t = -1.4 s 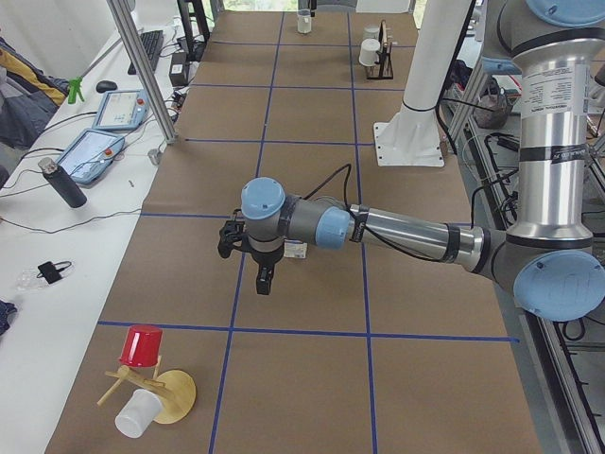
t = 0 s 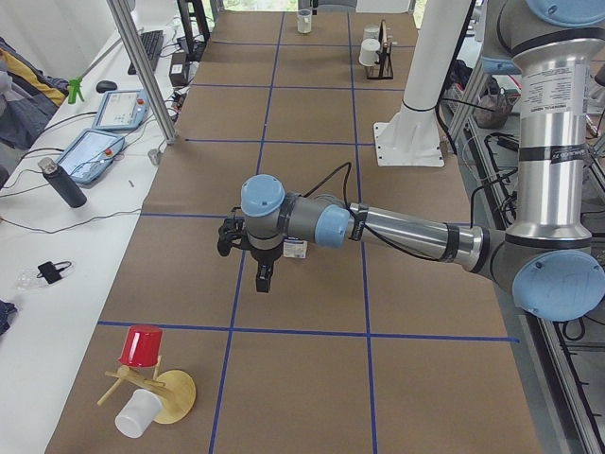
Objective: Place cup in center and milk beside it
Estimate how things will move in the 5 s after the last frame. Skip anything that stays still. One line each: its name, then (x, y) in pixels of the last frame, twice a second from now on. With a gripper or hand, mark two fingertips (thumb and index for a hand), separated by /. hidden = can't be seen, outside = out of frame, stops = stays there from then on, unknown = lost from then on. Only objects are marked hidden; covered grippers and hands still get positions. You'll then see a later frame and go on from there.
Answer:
white cup: (304, 22) (304, 22) (304, 22) (304, 22) (304, 22) (304, 22) (304, 22) (304, 22) (302, 24) (292, 43) (281, 61)
robot's right gripper: (314, 13)/(312, 4) (313, 7)/outside (306, 3)/outside (302, 5)/outside (304, 8)/outside (307, 11)/(305, 3) (307, 12)/(305, 5) (304, 12)/(303, 8) (302, 10)/(302, 10) (288, 5)/(288, 4) (276, 32)/(275, 31)

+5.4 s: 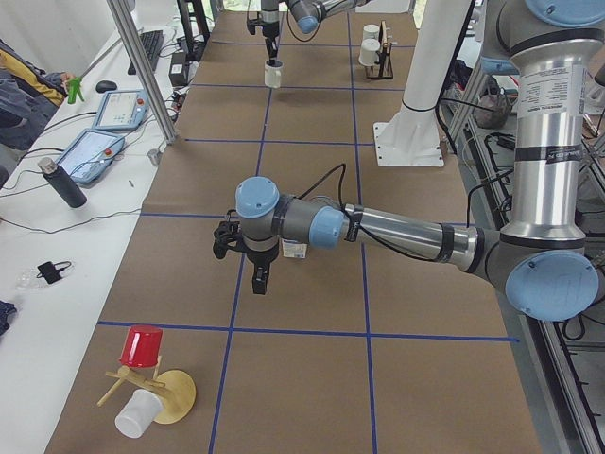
white cup: (273, 75) (262, 105) (259, 120) (258, 125) (257, 128) stops
hand on the left: outside outside outside outside outside (50, 73)/(58, 74) (50, 70)/(58, 69) (50, 65)/(59, 62) (50, 60)/(59, 54) (48, 58)/(58, 51) (45, 58)/(54, 51)
robot's left gripper: (262, 290)/(268, 260) (261, 289)/(267, 259) (262, 288)/(268, 258) (263, 286)/(269, 256) (262, 285)/(269, 255) (260, 280)/(265, 250) (271, 238)/(270, 211) (286, 219)/(285, 195) (287, 221)/(287, 198) (286, 222)/(287, 200) (284, 228)/(285, 205)
robot's right gripper: (271, 65)/(271, 65) (260, 95)/(259, 95) (255, 107)/(255, 107) (254, 116)/(254, 115) (254, 119)/(253, 118) (253, 117)/(248, 108) (257, 78)/(255, 69) (278, 50)/(277, 40) (283, 46)/(283, 36) stops

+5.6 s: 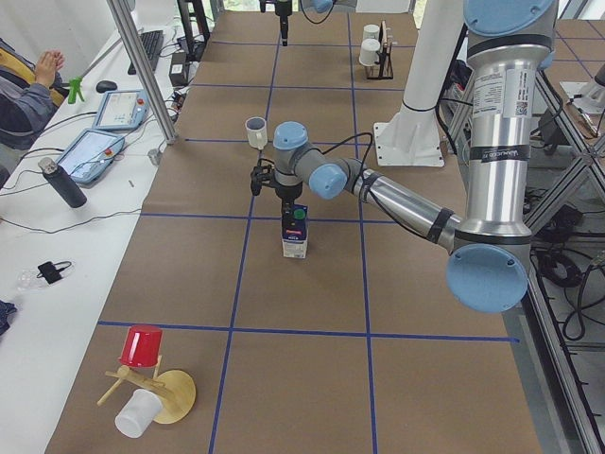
blue and white milk carton: (295, 234) (295, 233) (295, 232) (287, 216) (269, 184) (259, 169) (250, 154) (241, 140) stops
hand on the left: (42, 59)/(49, 51) (53, 57)/(65, 51) (52, 59)/(63, 54) (46, 58)/(57, 51) (37, 53)/(46, 43) (38, 53)/(47, 43) (39, 53)/(48, 43) (40, 53)/(49, 43) (42, 55)/(52, 45) stops
robot's left gripper: (286, 228)/(288, 205) (292, 232)/(294, 209) (293, 232)/(295, 212) (289, 221)/(290, 207) (265, 176)/(266, 163) (241, 132)/(242, 122) (235, 131)/(237, 121) (237, 132)/(239, 122) (235, 132)/(238, 117) (225, 138)/(229, 120) (222, 182)/(234, 162)
robot's right gripper: (285, 44)/(284, 35) (285, 44)/(285, 35) (285, 44)/(285, 34) (287, 37)/(288, 27) (296, 24)/(297, 14) stops

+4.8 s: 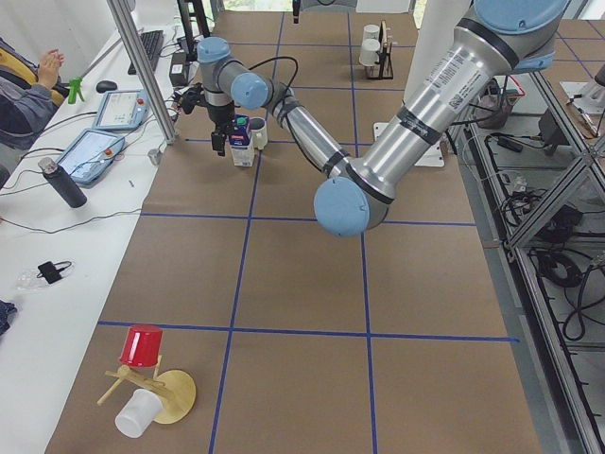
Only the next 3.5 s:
hand on the left: (46, 58)/(58, 49) (44, 59)/(53, 48) (23, 46)/(30, 40) (5, 36)/(9, 34) (9, 39)/(14, 38) (10, 40)/(16, 39) (24, 47)/(31, 45) (39, 55)/(48, 53)
robot's left gripper: (222, 157)/(230, 139) (238, 222)/(252, 200) (261, 254)/(273, 229) (261, 259)/(273, 233) (260, 250)/(270, 224) (259, 245)/(267, 218) stops

